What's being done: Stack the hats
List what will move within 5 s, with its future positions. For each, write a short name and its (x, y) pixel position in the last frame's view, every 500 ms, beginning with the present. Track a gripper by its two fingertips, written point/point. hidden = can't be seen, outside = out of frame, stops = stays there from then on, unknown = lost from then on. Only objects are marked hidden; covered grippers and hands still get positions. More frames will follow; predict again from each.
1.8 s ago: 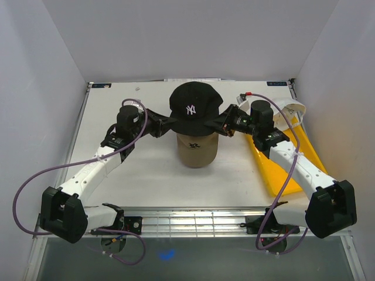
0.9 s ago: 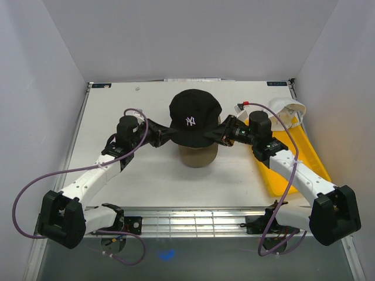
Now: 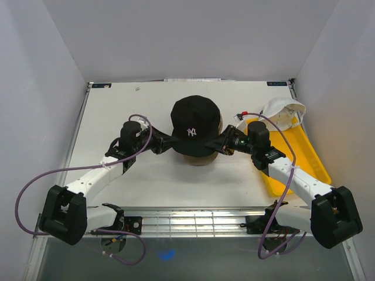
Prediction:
black baseball cap: (195, 126) (197, 128) (198, 131) (197, 132) (197, 132) (197, 133) (199, 133) (204, 130) (207, 130) stops
tan baseball cap: (200, 133) (200, 132) (200, 132) (200, 132) (200, 132) (200, 132) (201, 132) (205, 130) (208, 130) stops
robot's left gripper: (177, 140)/(177, 140) (179, 143)/(180, 143) (181, 148)/(181, 147) (181, 150)/(181, 149) (181, 151)/(182, 150) (182, 152)/(182, 151) (174, 169)/(177, 163) (171, 170)/(175, 164) stops
robot's right gripper: (206, 144)/(207, 145) (208, 147)/(209, 147) (209, 150)/(210, 151) (210, 152)/(211, 152) (210, 152)/(211, 153) (211, 153)/(212, 153) (214, 152)/(215, 152) (215, 151)/(216, 152) (215, 153)/(218, 154) (220, 166)/(228, 169) (225, 169)/(234, 171)

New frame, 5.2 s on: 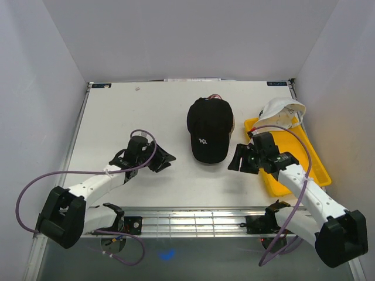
black baseball cap: (210, 129) (210, 129) (209, 128) (205, 128) (203, 128) (203, 128) (202, 128) stops
tan baseball cap: (211, 129) (211, 129) (210, 129) (206, 128) (204, 128) (204, 128) (203, 128) stops
robot's left gripper: (170, 163)/(175, 158) (170, 154)/(175, 149) (169, 149)/(174, 145) (169, 150)/(174, 145) (169, 150)/(174, 145) (169, 149)/(174, 145) (168, 152)/(173, 148) (169, 153)/(174, 148) (170, 156)/(176, 151) stops
robot's right gripper: (229, 167)/(240, 169) (227, 109)/(240, 112) (220, 104)/(232, 107) (221, 109)/(222, 109) (219, 109)/(219, 109) (220, 110)/(220, 110) (219, 110)/(219, 110) (219, 110)/(219, 110) (220, 112)/(220, 112) (220, 112)/(221, 112) (227, 149)/(230, 149)

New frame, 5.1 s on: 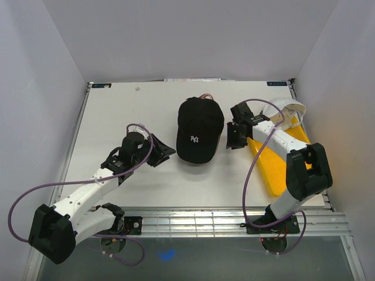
white baseball cap: (281, 116) (281, 116) (281, 116) (278, 116) (277, 113) (263, 89) (231, 58) (223, 62) (214, 66) (212, 69) (207, 81)
robot's left gripper: (169, 156)/(175, 151) (169, 153)/(175, 147) (170, 147)/(176, 142) (170, 147)/(176, 142) (169, 148)/(175, 143) (170, 139)/(177, 132) (179, 106)/(185, 96) (185, 93)/(187, 80) (191, 91)/(193, 78) (193, 87)/(194, 81) (187, 94)/(188, 90)
robot's right gripper: (227, 147)/(232, 148) (238, 128)/(249, 129) (263, 111)/(274, 119) (261, 114)/(270, 122) (264, 122)/(264, 122) (268, 98)/(268, 98) (230, 75)/(230, 75) (216, 79)/(216, 79) (215, 83)/(215, 83) (217, 86)/(217, 86) (211, 96)/(211, 96)

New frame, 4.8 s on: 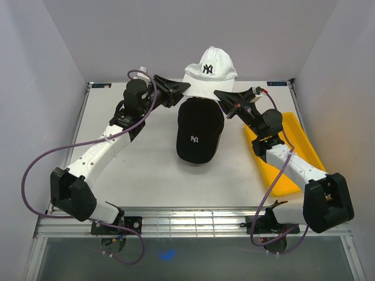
white baseball cap: (210, 74) (200, 95) (200, 104) (200, 110) (200, 115) (199, 121) (200, 125) (201, 128) stops
robot's left gripper: (189, 89)/(190, 85) (182, 109)/(183, 105) (181, 120)/(182, 117) (182, 126)/(184, 123) (181, 131)/(183, 128) (180, 139)/(182, 137) (181, 146)/(183, 144) (183, 152)/(184, 149) stops
robot's right gripper: (214, 92)/(214, 92) (206, 109)/(206, 109) (205, 121)/(205, 121) (207, 128)/(207, 128) (206, 136)/(206, 136) (206, 143)/(206, 143) (207, 151)/(207, 151) (208, 156)/(208, 156) (208, 157)/(208, 157) (207, 159)/(208, 161) (210, 168)/(212, 171)

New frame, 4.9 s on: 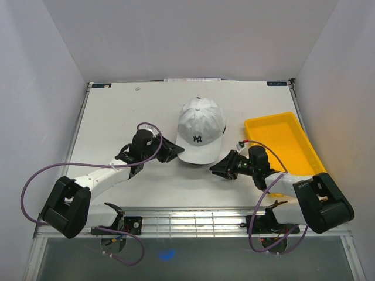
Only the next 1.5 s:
robot's left gripper: (180, 152)/(182, 149) (176, 158)/(180, 151) (169, 164)/(176, 156) (164, 152)/(173, 146)
robot's right gripper: (210, 168)/(212, 170) (212, 163)/(215, 166) (215, 160)/(218, 162) (227, 144)/(233, 147)

